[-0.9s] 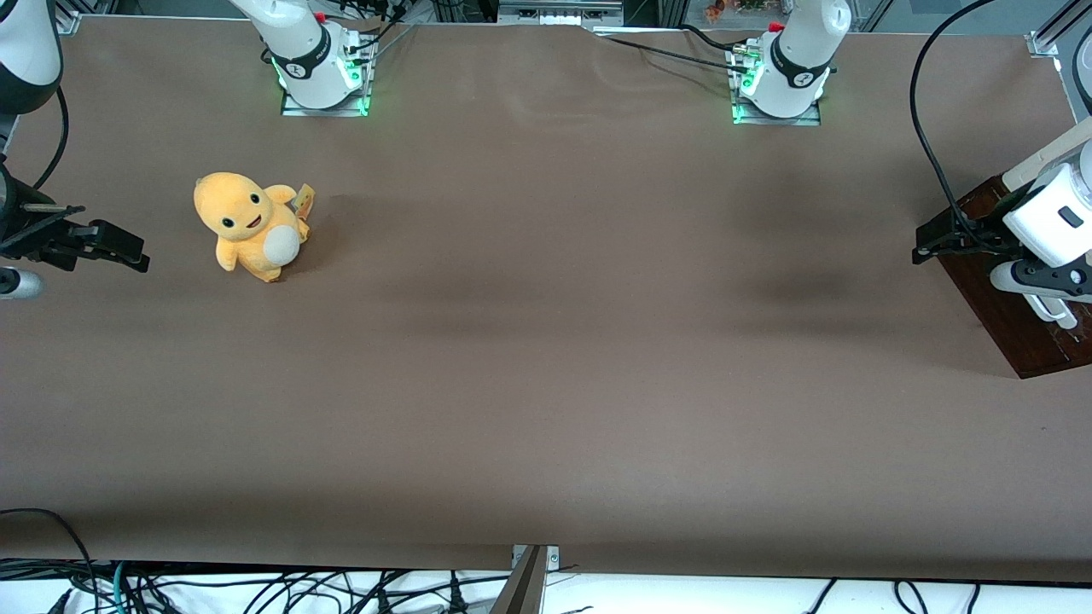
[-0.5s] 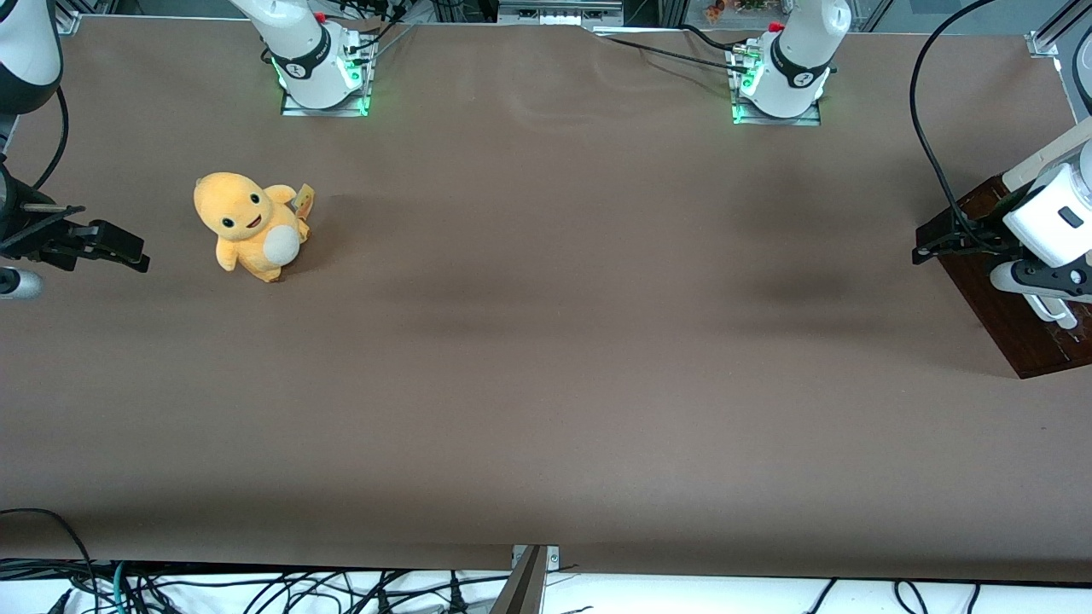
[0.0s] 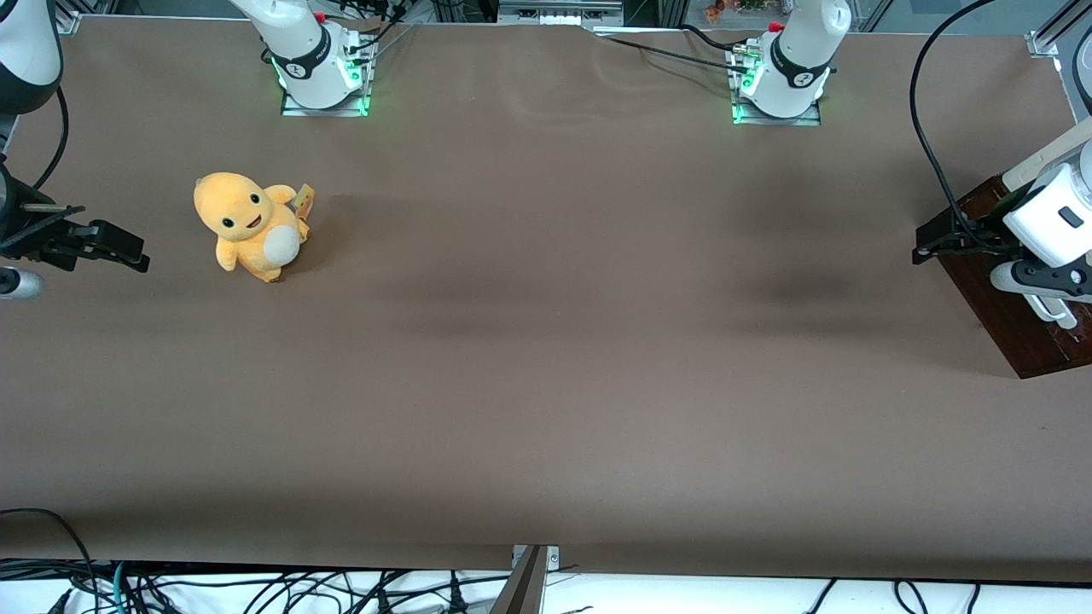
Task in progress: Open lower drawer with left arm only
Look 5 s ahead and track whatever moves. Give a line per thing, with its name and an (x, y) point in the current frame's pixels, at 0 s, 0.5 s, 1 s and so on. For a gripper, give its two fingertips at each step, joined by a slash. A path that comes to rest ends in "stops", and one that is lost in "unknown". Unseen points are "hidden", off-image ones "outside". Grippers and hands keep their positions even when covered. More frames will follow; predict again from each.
gripper: (916, 257)/(982, 267) (916, 257)/(982, 267) (916, 257)/(982, 267) (915, 258)/(981, 267) (886, 273)/(948, 283) (921, 282)/(987, 280) (941, 285)/(999, 279) (968, 288)/(1021, 284) (994, 286)/(1043, 285) (1019, 282)/(1034, 282) (1017, 284)/(1030, 283)

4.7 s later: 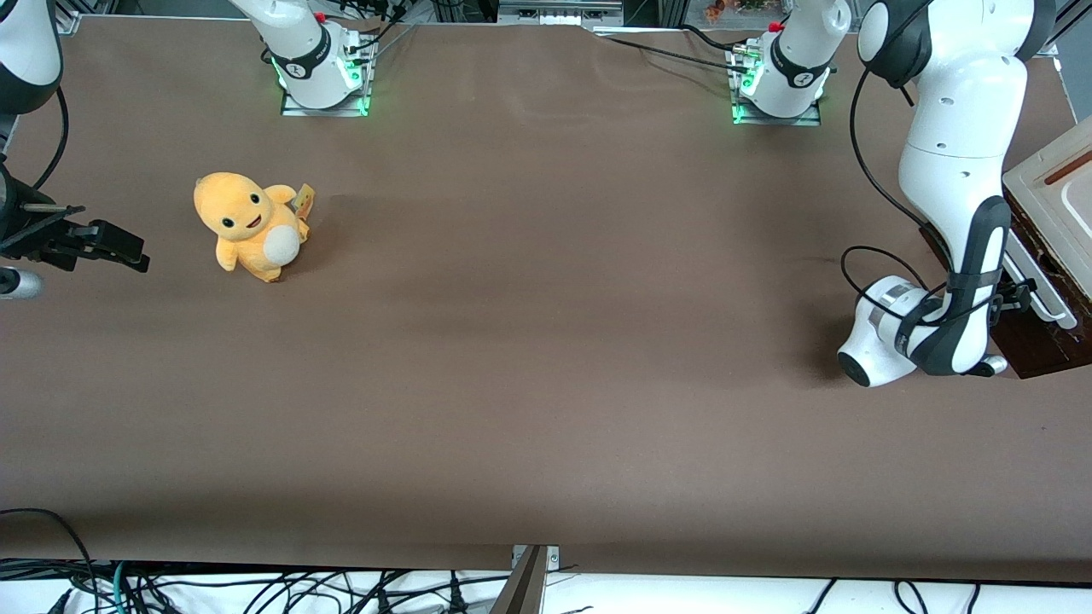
wooden lower drawer with white handle: (1068, 278) (1056, 278) (1043, 278) (1033, 280) stops
gripper: (1020, 282)/(1033, 282) (1009, 287)/(1022, 287) (996, 292)/(1008, 292) (985, 296)/(997, 296) (978, 298)/(990, 298) (950, 307)/(987, 306) (884, 318)/(938, 309) (845, 321)/(903, 303) (893, 319)/(959, 316) (910, 262)/(978, 268) (891, 241)/(957, 248)

